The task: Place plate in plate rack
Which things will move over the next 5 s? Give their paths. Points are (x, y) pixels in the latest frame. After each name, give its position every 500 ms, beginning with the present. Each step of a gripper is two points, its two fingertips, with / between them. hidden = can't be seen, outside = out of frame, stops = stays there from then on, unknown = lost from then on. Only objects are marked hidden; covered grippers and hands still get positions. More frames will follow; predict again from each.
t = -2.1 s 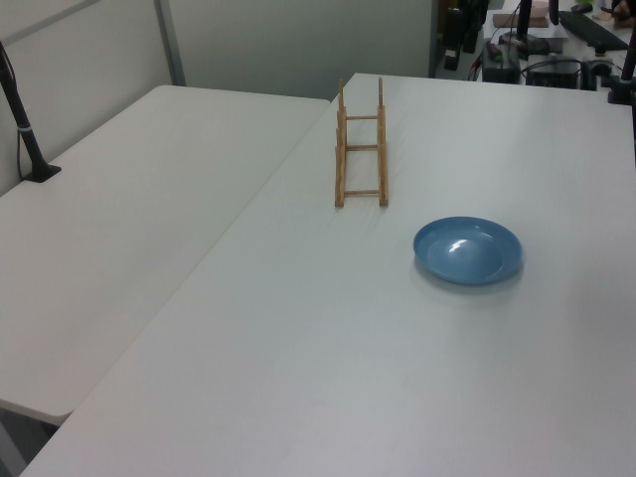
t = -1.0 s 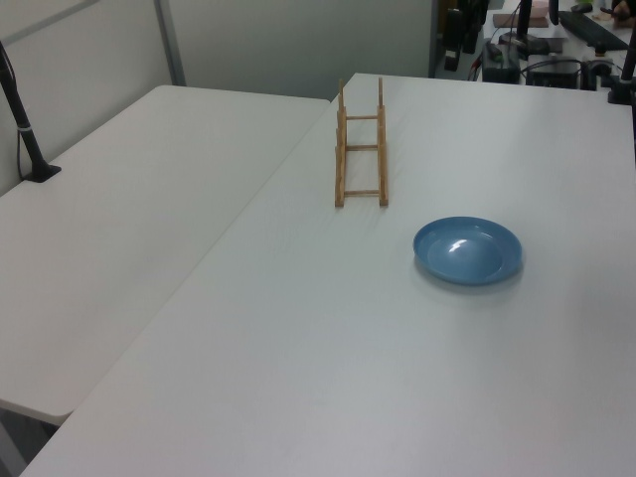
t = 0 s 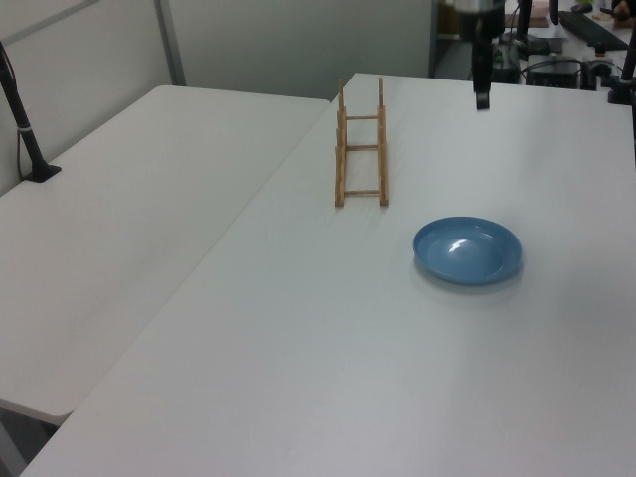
blue plate: (467, 250) (467, 250) (467, 250) (467, 250) (467, 250) (461, 248) (437, 203) (409, 134) (377, 70) (371, 36) (378, 23)
gripper: (483, 84)/(481, 106) (468, 143)/(468, 167) (466, 187)/(467, 210) (467, 207)/(468, 222) (469, 217)/(468, 229) (463, 220)/(462, 222) (446, 175)/(445, 176) (420, 100)/(419, 101) (396, 33)/(396, 34) outside/(400, 1) outside

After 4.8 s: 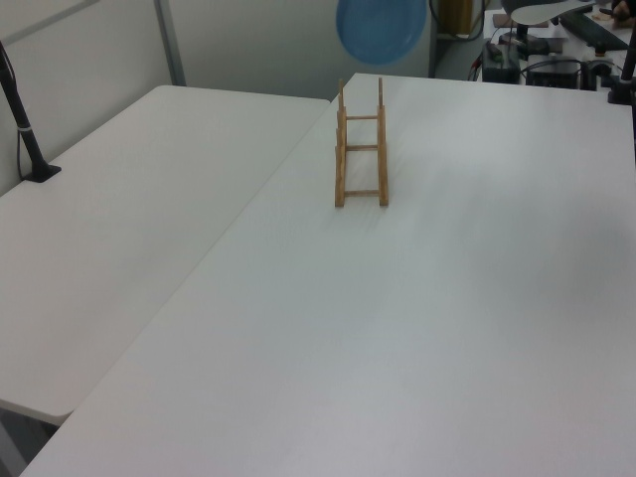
blue plate: (382, 16) (374, 32) (364, 61) (357, 62) (359, 66) (361, 76) (361, 92) (361, 98) stops
gripper: outside outside (400, 37)/(398, 39) (394, 43)/(393, 44) (397, 45)/(396, 46) (397, 53)/(395, 54) (403, 52)/(385, 65) (408, 29)/(375, 46) (421, 17)/(381, 19) (459, 44)/(412, 42) (491, 41)/(454, 52)

